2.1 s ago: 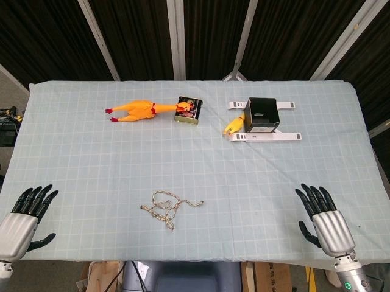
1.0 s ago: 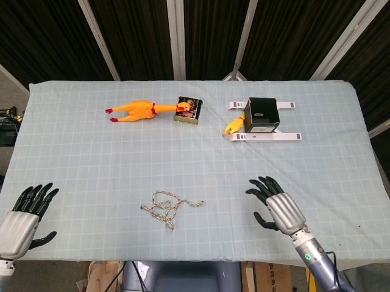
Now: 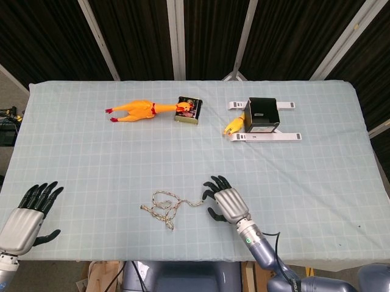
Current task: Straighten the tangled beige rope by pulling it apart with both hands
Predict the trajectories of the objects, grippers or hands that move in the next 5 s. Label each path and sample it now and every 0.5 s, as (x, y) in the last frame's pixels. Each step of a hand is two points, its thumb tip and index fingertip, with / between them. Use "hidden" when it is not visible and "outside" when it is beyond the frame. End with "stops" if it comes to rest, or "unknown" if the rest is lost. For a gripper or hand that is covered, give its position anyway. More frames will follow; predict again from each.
beige braided rope: (168, 208) (168, 208) (168, 208) (168, 208) (168, 208) (168, 208) (168, 208) (168, 208) (169, 208) (174, 207) (179, 206)
left robot hand: (60, 231)/(63, 187) (62, 230)/(65, 187) (62, 229)/(65, 186) (62, 229)/(65, 186) (62, 229)/(65, 186) (62, 229)/(65, 186) (62, 229)/(64, 186) (62, 229)/(64, 186) (62, 229)/(64, 186) (65, 225)/(70, 190) (88, 216)/(95, 194)
right robot hand: (208, 208)/(203, 200) (204, 207)/(200, 202) (202, 207)/(199, 202) (200, 206)/(197, 201) (199, 207)/(197, 203) (199, 208)/(196, 204) (198, 207)/(195, 203) (198, 207)/(197, 204) (200, 207)/(199, 204) (208, 201)/(206, 199) (213, 199)/(211, 197)

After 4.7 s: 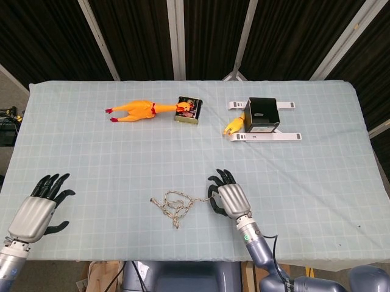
beige braided rope: (178, 206) (180, 206) (183, 205) (183, 204) (183, 204) (183, 204) (183, 204) (183, 204) (183, 204) (184, 204) (184, 201)
left robot hand: (68, 222)/(75, 194) (105, 210)/(113, 195) (138, 207)/(144, 197) (153, 203)/(158, 197) (162, 204)/(166, 198) (161, 204)/(163, 199) (162, 204)/(164, 200) (163, 203)/(163, 201) (163, 203)/(163, 201) (162, 200)/(162, 199) (145, 190)/(146, 188)
right robot hand: (211, 198)/(210, 196) (215, 200)/(213, 198) (218, 199)/(216, 197) (217, 200)/(216, 197) (216, 200)/(215, 198) (217, 200)/(215, 197) (218, 200)/(216, 197) (218, 200)/(216, 197) (217, 200)/(215, 198) (218, 200)/(216, 198) (223, 198)/(222, 197)

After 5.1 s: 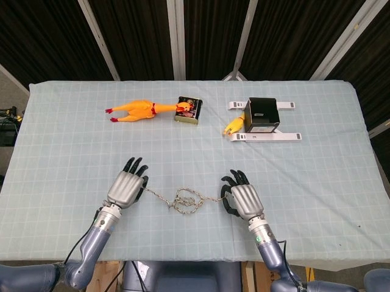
beige braided rope: (184, 200) (180, 195) (171, 192) (167, 180) (166, 185) (165, 183) (167, 174) (175, 180) (179, 186) (162, 191) (163, 191)
left robot hand: (143, 189)/(144, 187) (109, 182)/(111, 180) (81, 180)/(84, 178) (60, 177)/(62, 175) (48, 176)/(50, 174) (44, 177)/(46, 175) (41, 180)/(44, 178) (53, 188)/(55, 186) (60, 192)/(62, 190) (58, 195)/(60, 193) (55, 204)/(58, 179)
right robot hand: (224, 198)/(222, 196) (242, 195)/(240, 193) (253, 188)/(252, 186) (271, 175)/(269, 173) (283, 170)/(281, 168) (288, 170)/(287, 168) (298, 170)/(296, 168) (301, 175)/(299, 173) (300, 181)/(299, 179) (300, 184)/(298, 179) (300, 187)/(301, 161)

